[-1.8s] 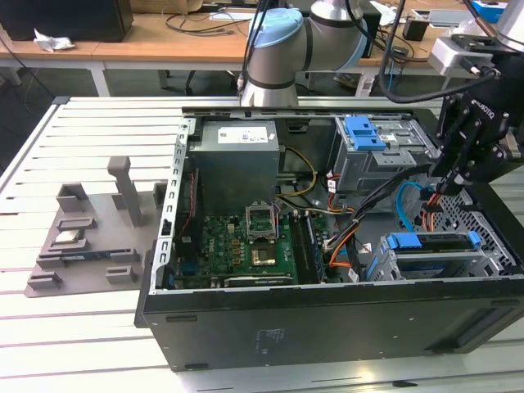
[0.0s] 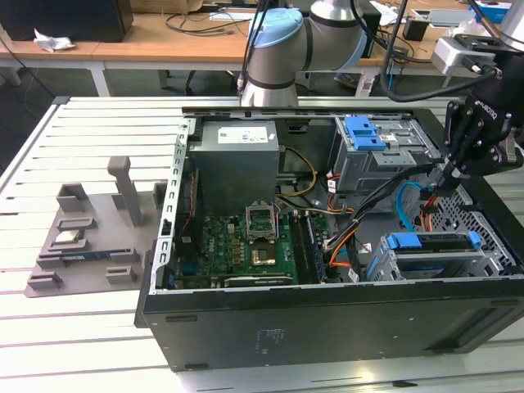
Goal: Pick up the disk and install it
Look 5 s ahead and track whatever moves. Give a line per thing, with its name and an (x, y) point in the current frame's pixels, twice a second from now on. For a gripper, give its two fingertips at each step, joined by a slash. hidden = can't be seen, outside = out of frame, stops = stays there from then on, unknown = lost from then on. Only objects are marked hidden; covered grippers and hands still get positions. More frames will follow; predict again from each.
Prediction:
black power cable connector: (437, 192) (437, 192) (437, 191) (436, 190) (436, 191) (436, 192) (436, 193) (437, 195) (439, 200) (440, 204) (442, 209)
gripper: (444, 187)/(446, 190) (445, 189)/(445, 189) (443, 185)/(447, 192) (443, 182)/(449, 192) (444, 183)/(450, 194) (444, 187)/(450, 198) (442, 188)/(449, 198) (442, 191)/(449, 201) (445, 205)/(451, 213) stops

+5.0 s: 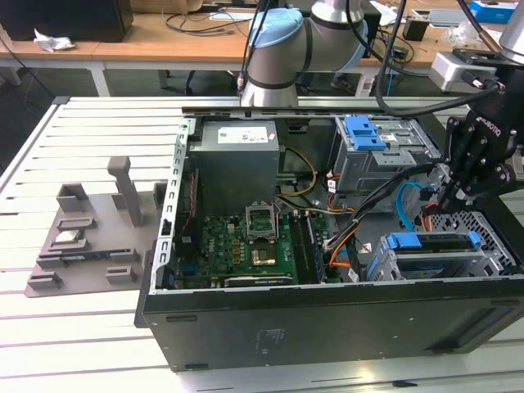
black power cable connector: (442, 209) (443, 212) (444, 215) (444, 217) (444, 219) (445, 222) (446, 225) (447, 228) (448, 231) stops
gripper: (447, 207)/(449, 211) (448, 210)/(450, 214) (448, 213)/(451, 217) (449, 215)/(451, 219) (449, 217)/(451, 220) (449, 218)/(452, 222) (450, 221)/(453, 225) (451, 224)/(453, 228) (453, 228)/(455, 232) stops

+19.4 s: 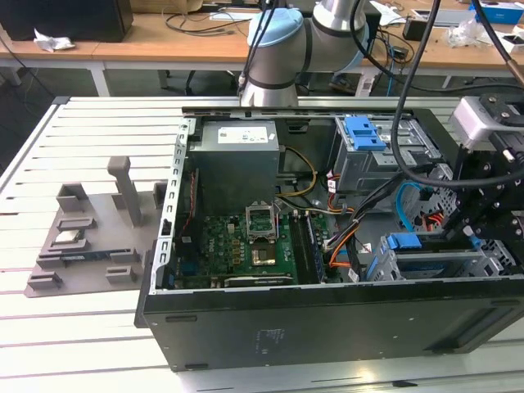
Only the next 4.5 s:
gripper: (449, 231)/(453, 241) (455, 222)/(460, 231) (461, 213)/(462, 216) (469, 201)/(470, 202) (472, 198)/(472, 198) (475, 194)/(476, 194) (477, 192)/(477, 193) (477, 192)/(477, 193) (470, 192)/(471, 192) (443, 187)/(443, 187)

